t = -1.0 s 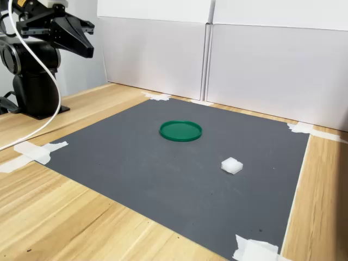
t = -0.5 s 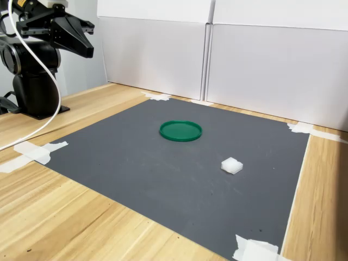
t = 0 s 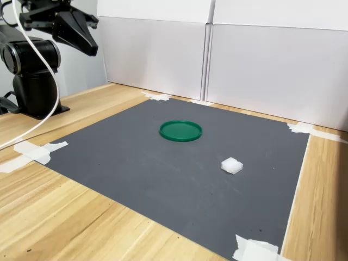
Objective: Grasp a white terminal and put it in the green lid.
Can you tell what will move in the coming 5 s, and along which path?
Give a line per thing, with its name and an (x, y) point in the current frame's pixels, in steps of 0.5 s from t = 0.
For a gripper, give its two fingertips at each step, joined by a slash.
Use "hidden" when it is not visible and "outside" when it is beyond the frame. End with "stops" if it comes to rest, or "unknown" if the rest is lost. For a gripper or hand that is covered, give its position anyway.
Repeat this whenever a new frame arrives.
black robot gripper: (91, 55)/(95, 55) (128, 44)/(131, 44) (169, 62)/(173, 61) (201, 78)/(204, 78) (220, 88)/(224, 90) (224, 91)/(237, 97) (223, 103)/(242, 115) (221, 125)/(242, 140) (220, 145)/(242, 162) (221, 152)/(242, 170) (223, 158)/(240, 173)

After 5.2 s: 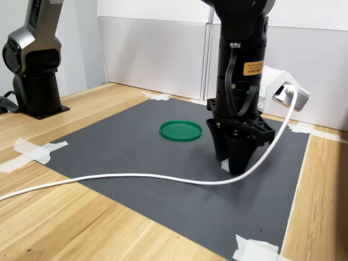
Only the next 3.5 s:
white terminal block: (231, 165) (232, 125) (204, 90) (182, 101) (178, 129) stops
black robot gripper: (223, 160)/(238, 173) (225, 125)/(236, 133) (198, 91)/(208, 96) (177, 96)/(187, 101) (173, 115)/(185, 121) (183, 70)/(191, 72) (176, 32)/(181, 31) (99, 20)/(103, 20)

